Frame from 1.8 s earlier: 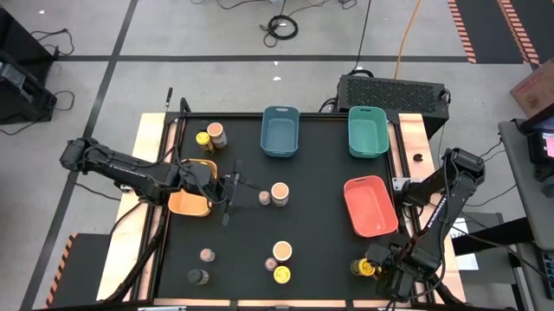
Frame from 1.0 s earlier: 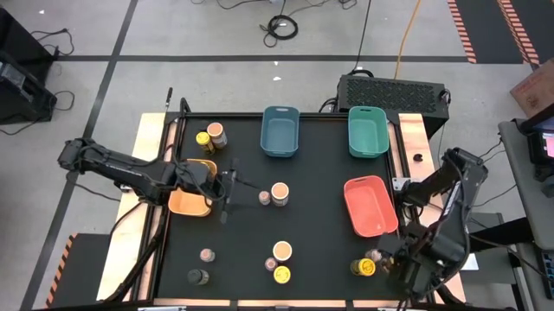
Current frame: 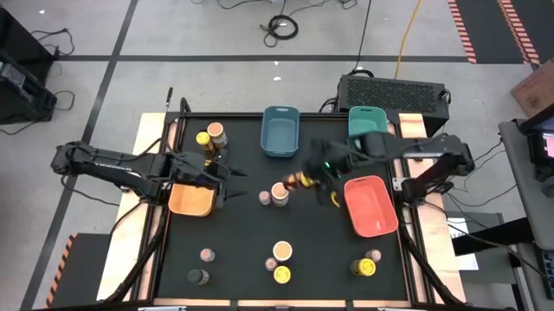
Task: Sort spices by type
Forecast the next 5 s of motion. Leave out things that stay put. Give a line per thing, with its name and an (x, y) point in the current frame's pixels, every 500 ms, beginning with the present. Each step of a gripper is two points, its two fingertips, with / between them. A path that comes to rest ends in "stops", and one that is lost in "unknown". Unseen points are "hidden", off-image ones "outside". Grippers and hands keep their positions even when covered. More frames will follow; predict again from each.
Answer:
yellow-lidded jar of reddish-brown spice: (294, 181) (283, 174) (274, 169) (277, 169) stops
left gripper: (247, 175)/(248, 193) (245, 172)/(246, 188) (243, 169)/(245, 185) (243, 169)/(245, 185) (243, 169)/(245, 185) (243, 170)/(244, 186) (257, 165)/(256, 184) (275, 159)/(271, 182) (285, 157)/(279, 181) stops
right gripper: (293, 174)/(297, 187) (280, 168)/(287, 180) (270, 164)/(279, 175) (271, 165)/(282, 175) (273, 165)/(285, 175) (300, 152)/(308, 166) (311, 154)/(315, 170) (318, 160)/(317, 177) stops

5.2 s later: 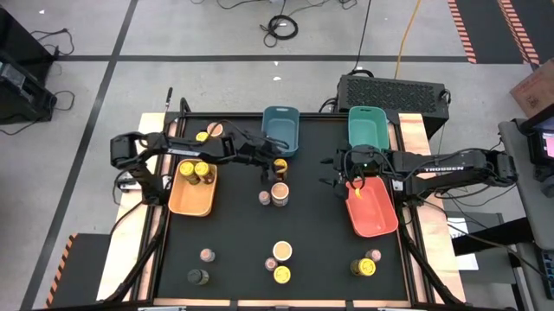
yellow-lidded jar of reddish-brown spice: (280, 169) (280, 169) (280, 169) (279, 168) (263, 161) (235, 159) (219, 169) (206, 178) (204, 182) (203, 184) (203, 187)
left gripper: (288, 160)/(282, 180) (286, 162)/(281, 176) (286, 162)/(281, 176) (286, 161)/(280, 175) (271, 155)/(266, 170) (242, 155)/(238, 169) (228, 165)/(222, 178) (214, 175)/(208, 187) (213, 177)/(207, 190) (213, 180)/(206, 193) (214, 180)/(206, 196)

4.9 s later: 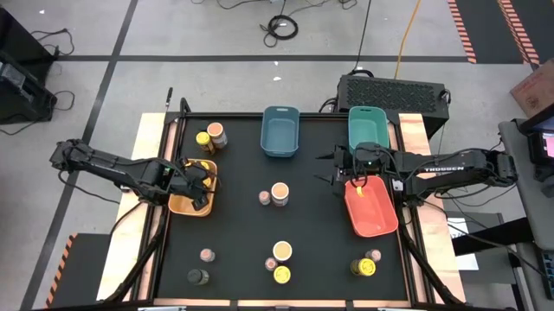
left gripper: (213, 181)/(206, 194) (217, 178)/(206, 199) (223, 180)/(211, 203) (237, 187)/(224, 210) (251, 194)/(236, 216) (258, 202)/(241, 225) (257, 208)/(241, 230) (258, 242)/(245, 262) (274, 262)/(261, 283) (289, 264)/(272, 285) (291, 265)/(276, 283)
right gripper: (315, 158)/(313, 176) (315, 158)/(313, 176) (315, 162)/(313, 180) (314, 174)/(313, 193) (314, 190)/(314, 208) (322, 237)/(329, 256) (329, 255)/(334, 276) (318, 259)/(319, 280) (312, 259)/(309, 278) stops

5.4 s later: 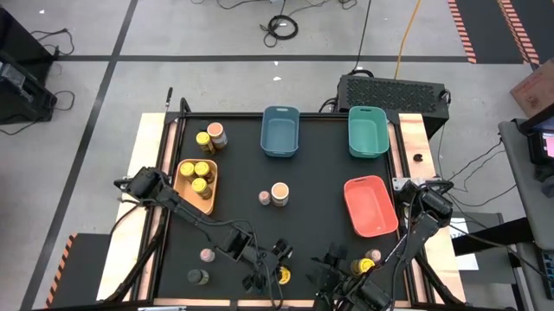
yellow-lidded spice jar: (281, 274) (281, 274) (282, 274) (280, 275) (260, 262) (224, 221) (188, 181) (188, 187) stops
left gripper: (291, 266)/(277, 282) (289, 268)/(279, 281) (289, 268)/(279, 281) (287, 269)/(277, 282) (267, 256)/(257, 269) (232, 215)/(223, 229) (196, 175)/(188, 189) (195, 181)/(187, 194) stops

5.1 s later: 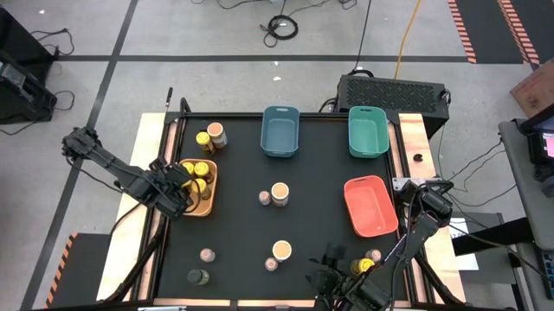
left gripper: (194, 180)/(186, 194) (194, 180)/(186, 194) (197, 177)/(184, 197) (198, 171)/(188, 192) (208, 148)/(203, 171) (222, 137)/(217, 159) (232, 155)/(234, 170) (235, 157)/(239, 172) stops
right gripper: (309, 259)/(305, 276) (309, 259)/(305, 276) (309, 259)/(305, 276) (308, 258)/(304, 275) (307, 256)/(303, 272) (319, 262)/(318, 281) (343, 261)/(348, 280) (352, 259)/(358, 279) stops

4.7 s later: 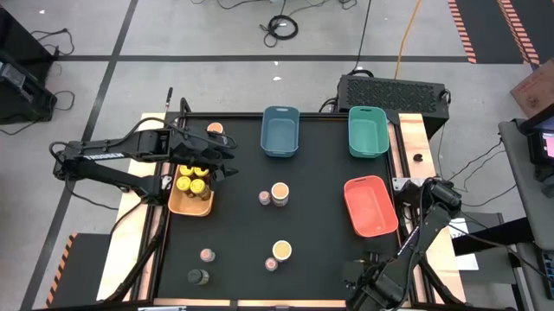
left gripper: (235, 156)/(239, 171) (235, 156)/(239, 171) (235, 156)/(239, 171) (235, 156)/(239, 171) (235, 157)/(239, 171) (235, 157)/(238, 172) (233, 158)/(236, 173) (231, 159)/(234, 175) (242, 159)/(243, 175) (268, 158)/(266, 177) (295, 157)/(290, 178)
right gripper: (354, 257)/(362, 278) (355, 258)/(362, 277) (357, 260)/(362, 274) (354, 261)/(360, 275) (341, 253)/(346, 267) (324, 244)/(330, 258) (311, 192)/(314, 206) (302, 158)/(303, 172) (306, 163)/(308, 177) (322, 161)/(326, 176) (338, 159)/(344, 175)

